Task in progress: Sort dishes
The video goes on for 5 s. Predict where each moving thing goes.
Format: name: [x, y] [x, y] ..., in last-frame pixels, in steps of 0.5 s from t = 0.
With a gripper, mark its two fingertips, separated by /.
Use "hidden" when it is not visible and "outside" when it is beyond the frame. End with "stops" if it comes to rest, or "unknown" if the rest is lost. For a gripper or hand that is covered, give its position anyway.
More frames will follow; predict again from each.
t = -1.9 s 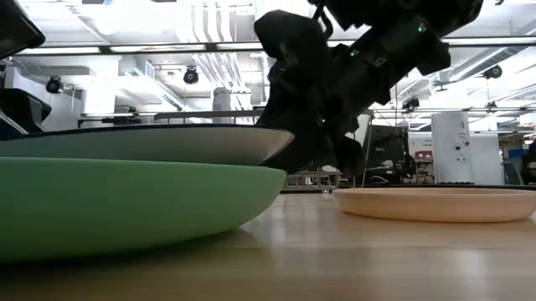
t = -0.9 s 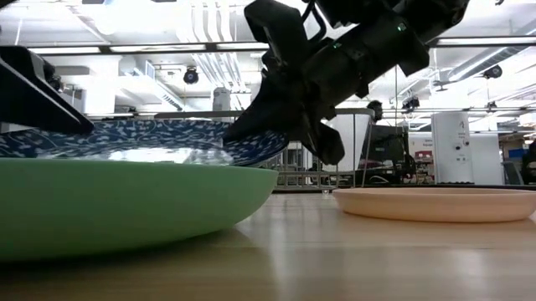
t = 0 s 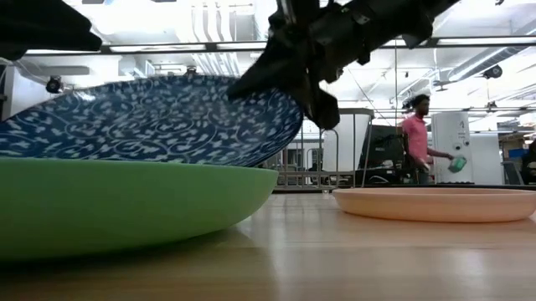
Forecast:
blue floral plate: [144, 127] [167, 77] [456, 134] [523, 140] [531, 157] [523, 206] [511, 167] [511, 174] [511, 201] [512, 212] [515, 211]
peach plate: [436, 205] [436, 205] [436, 205] [436, 205] [436, 205] [434, 205] [404, 201] stops
left gripper: [98, 50]/[102, 41] [110, 18]/[110, 3] [111, 12]/[112, 4] [111, 12]/[112, 4] [111, 12]/[112, 4] [111, 13]/[113, 6] [111, 13]/[113, 6] [111, 13]/[113, 6] [111, 13]/[113, 6] [116, 16]/[120, 5] [125, 19]/[131, 4]
right gripper: [227, 95]/[238, 104] [245, 53]/[255, 62] [406, 67]/[420, 70] [523, 113]/[533, 121] [534, 159]/[534, 166] [534, 192]/[534, 199] [515, 192]/[526, 199] [517, 194]/[522, 199] [523, 199]/[508, 199] [521, 181]/[498, 184] [513, 146]/[490, 159]

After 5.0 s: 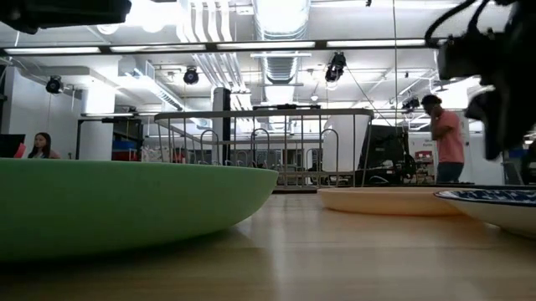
large green bowl: [96, 207] [96, 207] [100, 207] [105, 206] [109, 206] [109, 206] [109, 206] [110, 206] [117, 205] [124, 204] [137, 207]
white plate with teal circles: hidden hidden hidden hidden hidden hidden [118, 135] [121, 127] [140, 132] [163, 140] [180, 164]
left gripper: [125, 19]/[131, 4] [98, 82]/[103, 73] [77, 125]/[85, 119] [59, 154]/[74, 149] [54, 150]/[68, 145] [32, 163]/[45, 154] [47, 160]/[62, 156] [50, 163]/[65, 158] [52, 165]/[70, 161] [54, 167]/[75, 163] [117, 131]/[128, 121]
right gripper: [513, 146]/[490, 159] [399, 83]/[394, 105] [332, 83]/[338, 106] [296, 125]/[309, 143] [275, 153]/[293, 167] [270, 147]/[287, 164] [261, 130]/[275, 157] [253, 116]/[271, 154] [256, 122]/[272, 156] [261, 134]/[275, 161] [255, 144]/[268, 156]

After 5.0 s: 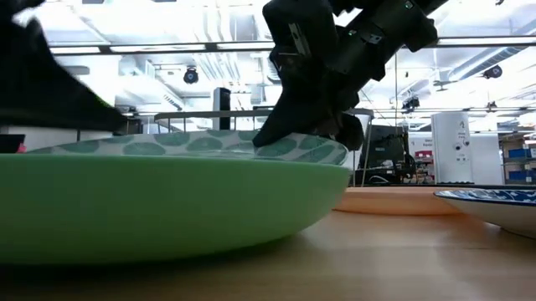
white plate with teal circles: [180, 164] [142, 146] [129, 125] [117, 103] [106, 84] [100, 69] [93, 53] [46, 60] [15, 73] [28, 101] [43, 125]
left gripper: [117, 131]/[128, 121] [120, 31]/[126, 8] [112, 25]/[118, 5] [104, 18]/[110, 2] [100, 14]/[105, 0] outside outside outside outside outside [39, 98]/[44, 85]
right gripper: [255, 144]/[268, 156] [224, 102]/[234, 111] [213, 81]/[224, 89] [203, 60]/[214, 67] [197, 40]/[208, 48] [197, 22]/[208, 33] [197, 4]/[208, 18] [232, 25]/[241, 45] [242, 50]/[252, 69] [243, 49]/[253, 69] [246, 54]/[255, 73]

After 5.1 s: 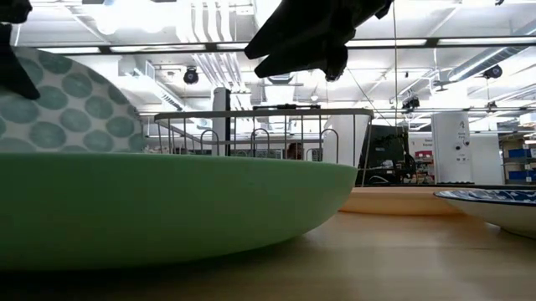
large green bowl: [138, 209] [138, 209] [138, 209] [138, 209] [138, 209] [145, 208] [184, 206] [233, 204] [249, 205] [259, 206] [259, 206]
white plate with teal circles: [46, 130] [59, 135] [68, 136] [72, 132] [75, 129] [76, 126] [72, 127] [64, 130] [55, 135] [49, 139] [46, 143]
left gripper: [39, 98]/[44, 85] [51, 106]/[55, 94] [47, 123]/[51, 110] [39, 135]/[45, 122] [38, 129]/[43, 116] [35, 124]/[41, 112] [24, 121]/[30, 109] [11, 120]/[17, 107] outside outside outside
right gripper: [246, 54]/[255, 74] [246, 54]/[255, 74] [237, 80]/[245, 96] [220, 126]/[227, 135] [214, 146]/[222, 151] [241, 166]/[250, 169] [307, 180]/[318, 182] [308, 159]/[319, 166] [228, 108]/[239, 124] [171, 90]/[181, 109] [145, 122]/[158, 136]

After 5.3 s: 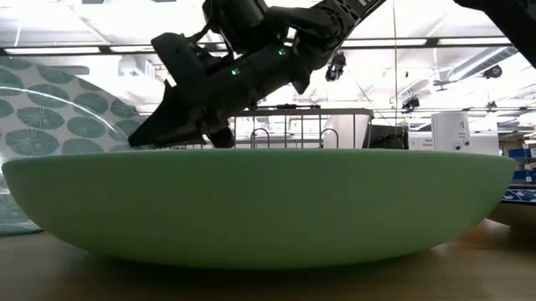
large green bowl: [259, 206] [259, 206] [259, 206] [264, 206] [268, 207] [272, 207] stops
white plate with teal circles: [44, 145] [44, 148] [50, 164] [55, 176] [59, 187] [63, 198] [63, 204] [63, 209] stops
right gripper: [129, 141]/[144, 152] [126, 136]/[141, 147] [136, 149]/[149, 159] [147, 160]/[161, 170] [158, 171]/[173, 182] [167, 180]/[182, 191] [163, 182]/[180, 196] [169, 184]/[186, 198] [212, 182]/[227, 192] [255, 181]/[268, 186] [281, 173]/[293, 174]

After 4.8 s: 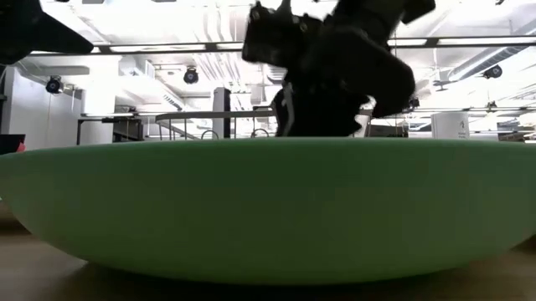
white plate with scroll-patterned rim: hidden hidden hidden hidden hidden hidden hidden hidden hidden [243, 169] [255, 163]
left gripper: [90, 52]/[93, 46] [118, 74]/[121, 65] [141, 97]/[145, 88] [145, 128]/[152, 120] [149, 159]/[160, 153] [153, 166]/[166, 162] [160, 164]/[171, 160] [185, 147]/[192, 142] [219, 117]/[224, 105] [227, 112]/[228, 100] [226, 115]/[216, 120]
right gripper: [281, 180]/[293, 182] [282, 163]/[292, 163] [290, 152]/[299, 151] [322, 167]/[337, 168] [355, 182]/[374, 185] [358, 186]/[379, 192] [345, 186]/[364, 194] [322, 174]/[337, 182] [293, 142]/[304, 150] [284, 124]/[294, 131] [279, 114]/[289, 121]

